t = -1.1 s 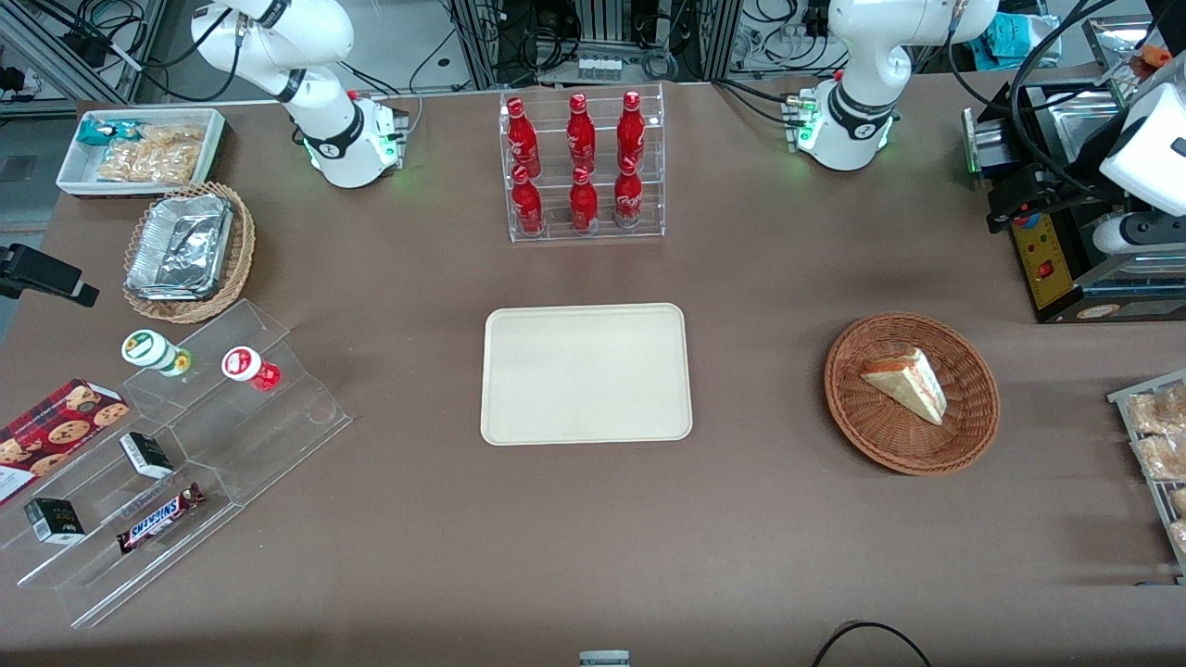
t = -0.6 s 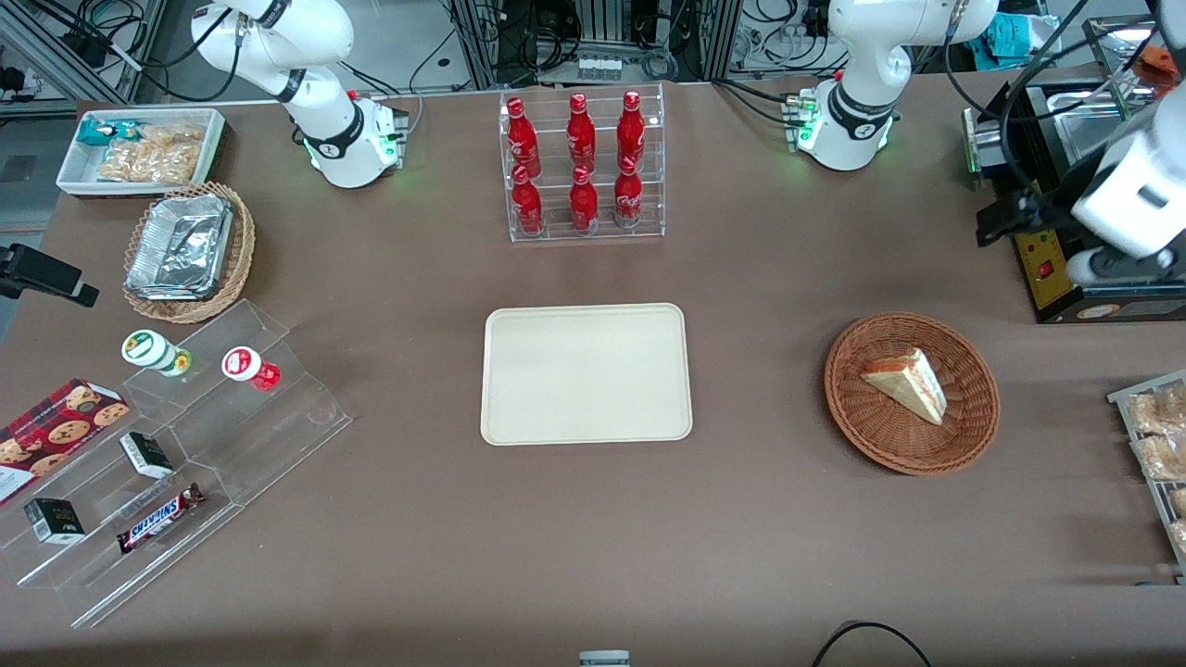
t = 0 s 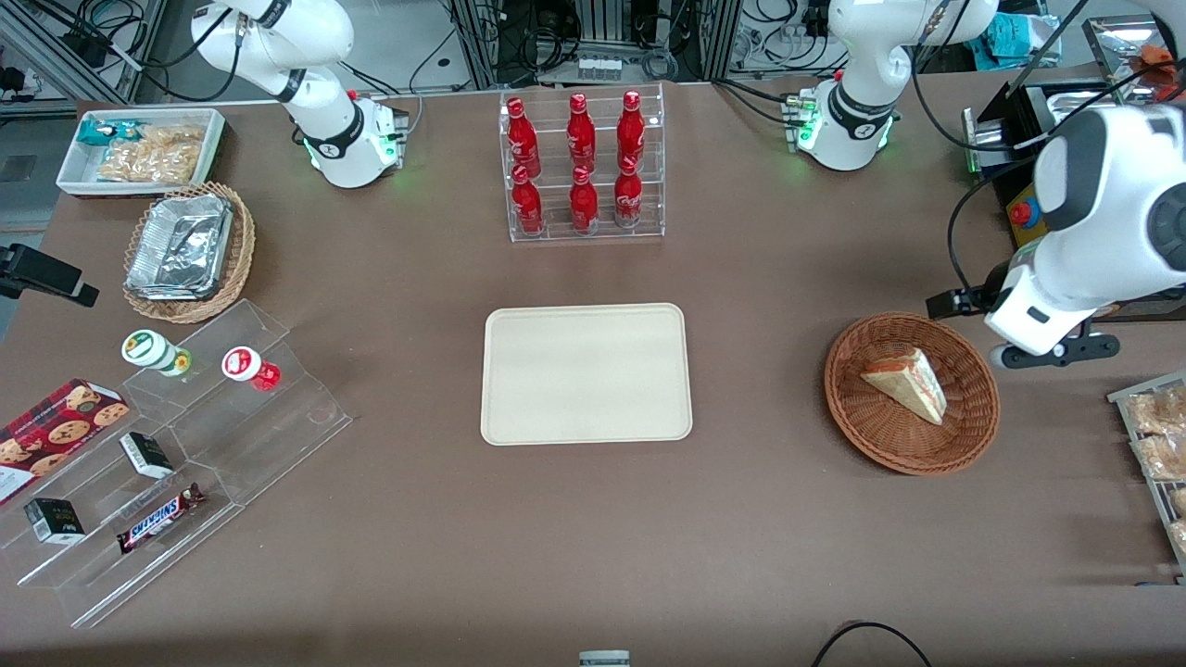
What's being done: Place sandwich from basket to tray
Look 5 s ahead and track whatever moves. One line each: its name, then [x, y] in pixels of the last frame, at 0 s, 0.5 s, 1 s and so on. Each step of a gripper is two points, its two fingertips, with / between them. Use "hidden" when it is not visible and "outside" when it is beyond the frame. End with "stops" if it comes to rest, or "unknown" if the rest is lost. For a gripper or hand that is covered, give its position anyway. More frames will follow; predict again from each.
triangular sandwich: [908, 384] [908, 384] [908, 384] [908, 384] [900, 376] [825, 370] [724, 367] [626, 374] [595, 378] [586, 374] [586, 374]
gripper: [937, 314]/[1000, 305] [939, 364]/[975, 329] [926, 383]/[939, 336] [903, 401]/[913, 355] [892, 366]/[900, 349] [850, 343]/[858, 339] [731, 334]/[740, 332] [623, 346]/[631, 344] [590, 355]/[598, 353] [573, 354]/[595, 350] [564, 347]/[617, 334]

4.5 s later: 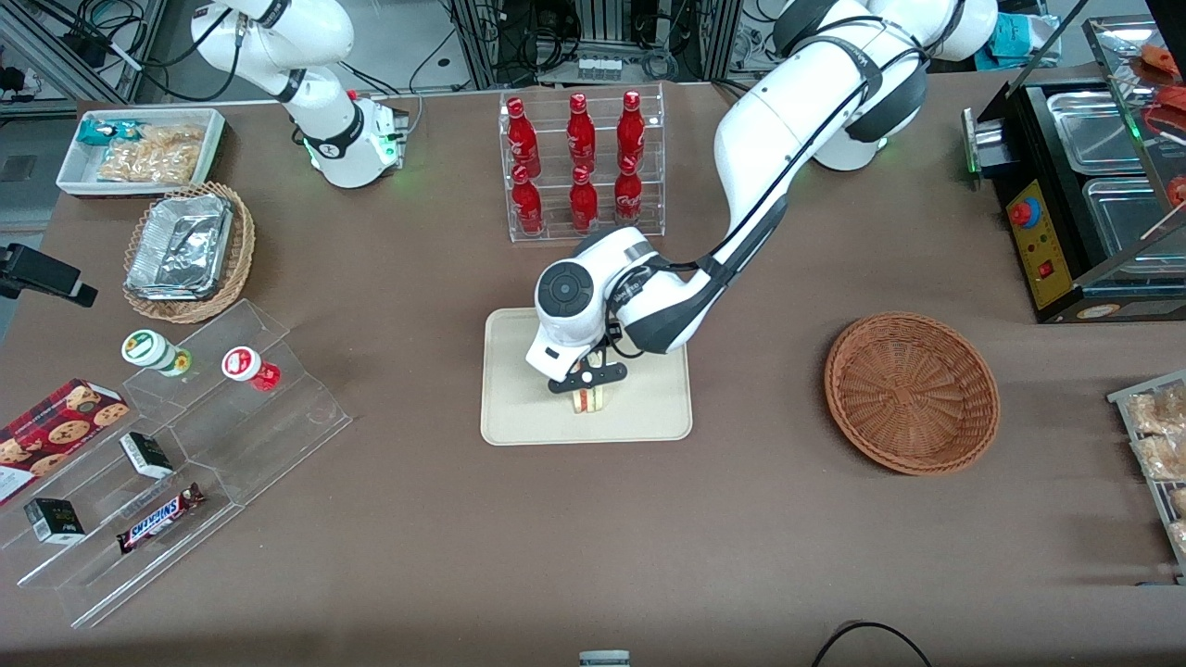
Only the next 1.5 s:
gripper: [573, 354]/[595, 350] [564, 347]/[617, 334] [651, 347]/[704, 322] [763, 330]/[821, 307]

